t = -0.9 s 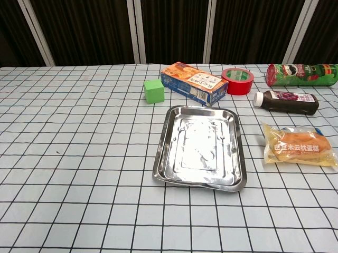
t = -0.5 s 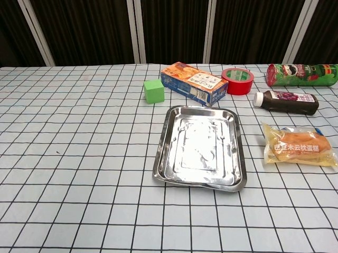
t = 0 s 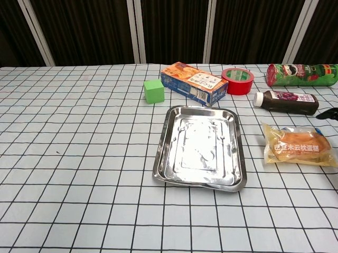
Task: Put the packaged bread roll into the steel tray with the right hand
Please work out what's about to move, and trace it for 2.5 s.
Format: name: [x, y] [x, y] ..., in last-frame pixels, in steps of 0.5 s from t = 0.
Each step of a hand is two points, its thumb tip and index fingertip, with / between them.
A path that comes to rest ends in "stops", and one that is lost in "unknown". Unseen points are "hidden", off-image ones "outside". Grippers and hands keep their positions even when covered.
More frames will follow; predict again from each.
packaged bread roll: [299, 147] [298, 146] [286, 138] [255, 133] [200, 140] [196, 138]
right hand: [337, 166]/[316, 117] [320, 164]/[294, 117] [300, 154]/[284, 119] [266, 145]/[256, 119] [214, 149]/[200, 120] [217, 145]/[190, 98]

